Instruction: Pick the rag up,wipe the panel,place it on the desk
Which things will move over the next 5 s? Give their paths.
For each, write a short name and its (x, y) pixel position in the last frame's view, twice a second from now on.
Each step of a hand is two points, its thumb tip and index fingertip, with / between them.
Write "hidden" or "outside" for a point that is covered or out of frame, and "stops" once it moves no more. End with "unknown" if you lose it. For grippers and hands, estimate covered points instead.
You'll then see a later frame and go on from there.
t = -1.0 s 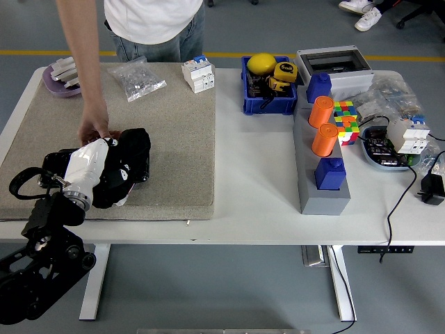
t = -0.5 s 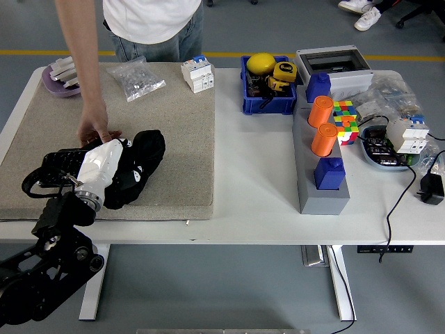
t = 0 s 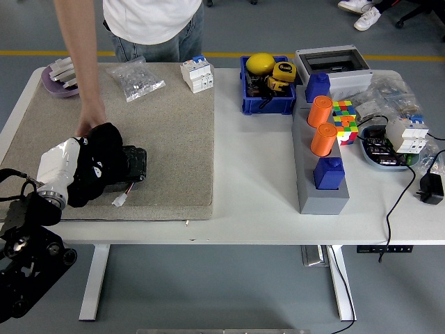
black rag: (96, 164) (53, 164) (14, 170) (10, 159) (14, 163) (16, 169) stops
white robot hand: (98, 173)/(93, 143) (57, 171)/(48, 143) (20, 176)/(9, 149) (10, 169)/(1, 140) (14, 172)/(6, 143) (16, 178)/(9, 148) (21, 180)/(11, 150) (10, 176)/(15, 149) (1, 174)/(17, 149) outside outside

